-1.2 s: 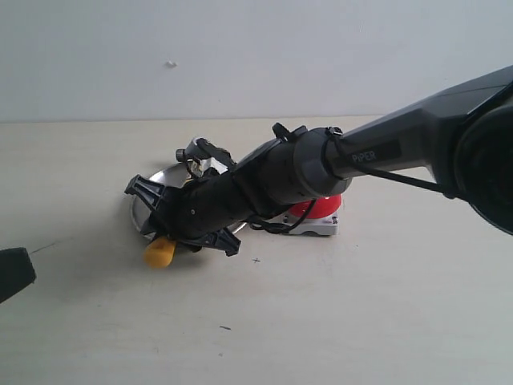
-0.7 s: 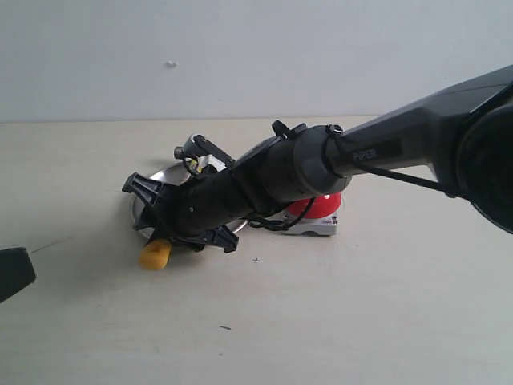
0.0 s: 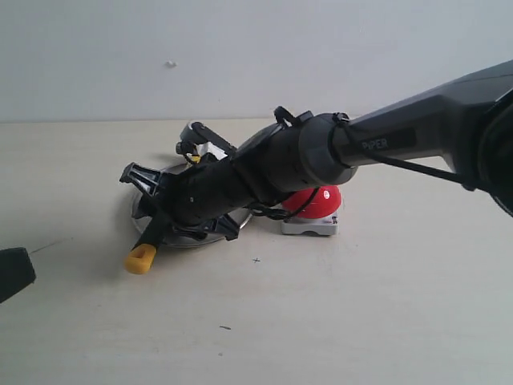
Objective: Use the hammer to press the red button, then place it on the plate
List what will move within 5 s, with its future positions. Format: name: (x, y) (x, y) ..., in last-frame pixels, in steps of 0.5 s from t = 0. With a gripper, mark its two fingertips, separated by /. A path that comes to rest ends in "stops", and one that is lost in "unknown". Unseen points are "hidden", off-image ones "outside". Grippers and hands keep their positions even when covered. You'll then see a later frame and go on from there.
robot's right gripper: (136, 212)/(168, 229) (199, 164)/(199, 164) (364, 161)/(364, 161) (446, 161)/(446, 161) (462, 154)/(462, 154) outside outside outside outside outside outside

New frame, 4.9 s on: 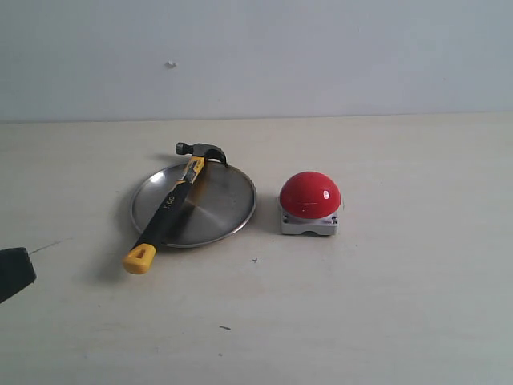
robot's left gripper: (40, 260)/(40, 261) (40, 260)/(40, 261) (40, 260)/(40, 261) outside outside outside outside outside outside stops

